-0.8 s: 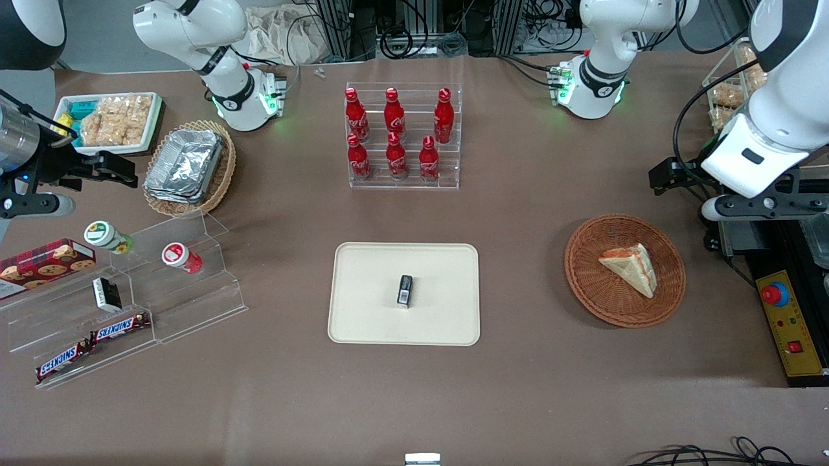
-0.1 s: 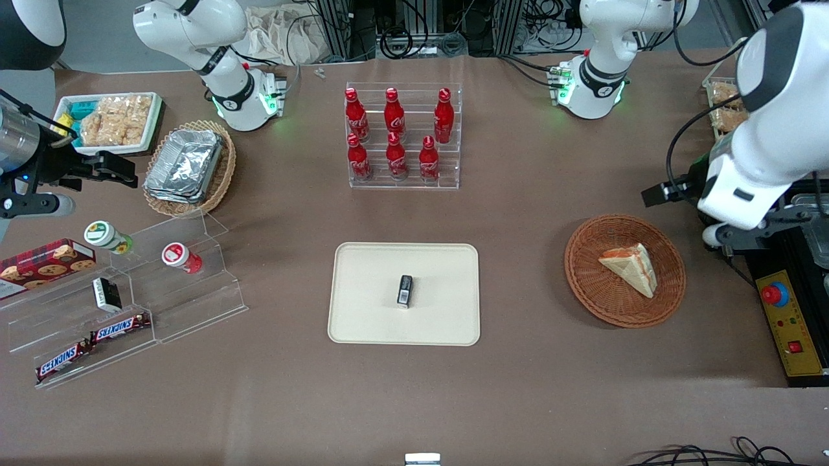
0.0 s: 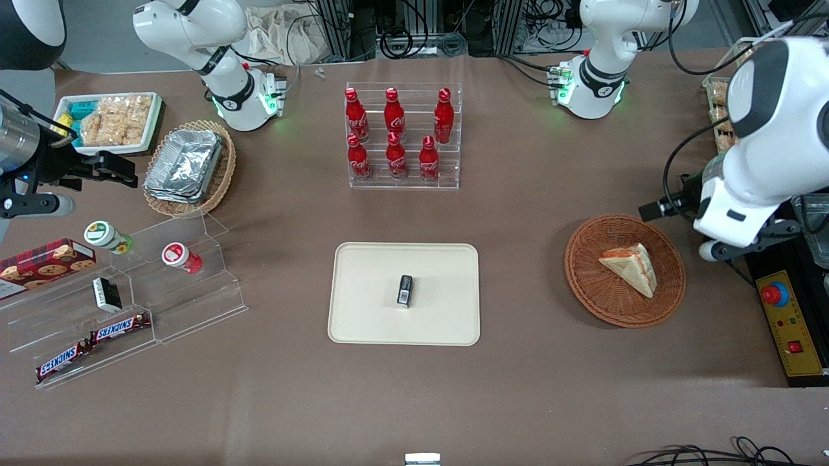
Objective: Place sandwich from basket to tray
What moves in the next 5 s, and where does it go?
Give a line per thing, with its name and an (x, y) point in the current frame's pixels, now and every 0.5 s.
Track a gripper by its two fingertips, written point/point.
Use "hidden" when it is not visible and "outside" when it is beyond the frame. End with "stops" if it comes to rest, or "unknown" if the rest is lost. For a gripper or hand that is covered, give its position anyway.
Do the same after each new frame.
wrapped triangular sandwich: (631, 268) (631, 268) (631, 268) (634, 269) (635, 267) (619, 248) (550, 260) (499, 275) (473, 288) (465, 293) (464, 293)
gripper: (649, 223)/(693, 207) (631, 259)/(661, 235) (630, 275)/(651, 249) (623, 277)/(636, 256) (639, 267)/(645, 257) (619, 243)/(626, 238) (554, 237)/(563, 237) (488, 252)/(497, 253) (467, 278)/(474, 278) (458, 285)/(475, 285) (452, 284)/(487, 283)

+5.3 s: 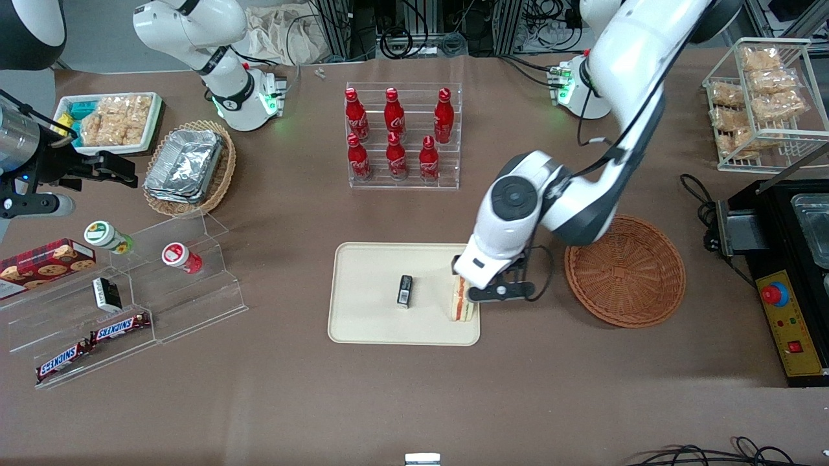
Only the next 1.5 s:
gripper: (466, 280)/(504, 276) (550, 249)/(595, 249) (634, 215)/(683, 213) unknown

